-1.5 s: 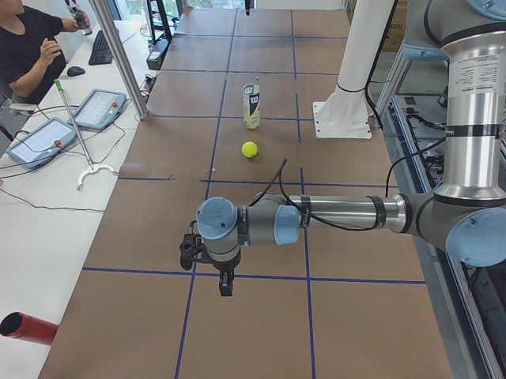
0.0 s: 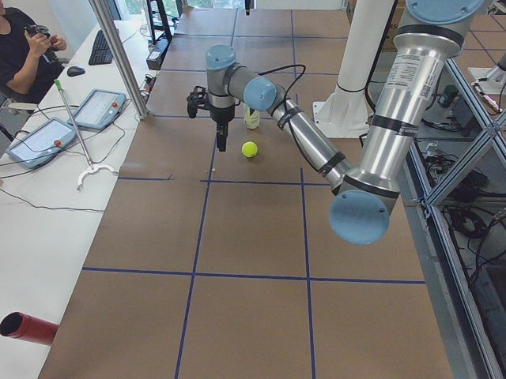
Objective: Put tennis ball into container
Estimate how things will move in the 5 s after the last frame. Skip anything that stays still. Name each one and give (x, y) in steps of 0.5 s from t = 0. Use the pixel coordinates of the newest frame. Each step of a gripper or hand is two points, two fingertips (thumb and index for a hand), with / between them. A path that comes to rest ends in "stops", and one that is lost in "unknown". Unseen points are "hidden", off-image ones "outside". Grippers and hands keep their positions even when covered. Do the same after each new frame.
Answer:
yellow tennis ball: (250, 149) (250, 149) (250, 149) (250, 149) (250, 149) (250, 149) (248, 143) (244, 119) (246, 94) (248, 76) (249, 82)
black two-finger gripper: (221, 152)/(222, 145) (232, 151)/(232, 145) (242, 151)/(242, 144) (248, 153)/(248, 146) (249, 156)/(249, 149) (249, 155)/(249, 149) (248, 149)/(248, 142) (244, 124)/(244, 118) (247, 98)/(246, 92) (249, 79)/(249, 74) (251, 84)/(250, 78)
hand on the left: (27, 33)/(43, 34) outside outside outside outside outside (21, 10)/(30, 6) (21, 18)/(35, 18) (23, 20)/(38, 22) stops

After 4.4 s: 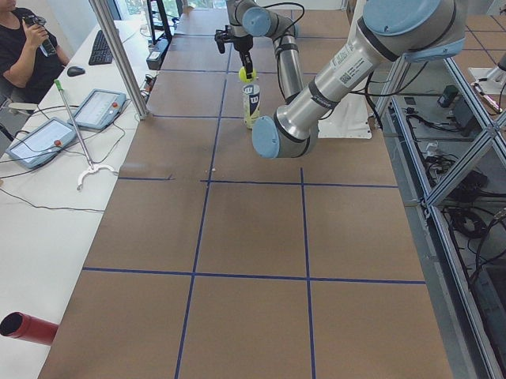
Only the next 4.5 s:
yellow tennis ball: (247, 74) (249, 80) (251, 91) (251, 96) stops
black two-finger gripper: (249, 78)/(248, 73) (250, 83)/(250, 78) (252, 85)/(251, 80) (253, 86)/(253, 80) (240, 104)/(242, 98) (210, 148)/(216, 140) (180, 192)/(190, 181) (190, 228)/(198, 217) (201, 263)/(207, 252) (211, 298)/(215, 288)
hand on the left: (24, 22)/(40, 25) (24, 22)/(40, 25) (24, 22)/(40, 25) (23, 22)/(40, 25) (22, 20)/(38, 22) (20, 18)/(36, 18) (19, 16)/(33, 14) (20, 14)/(32, 12) (21, 12)/(31, 9) (21, 10)/(30, 6)

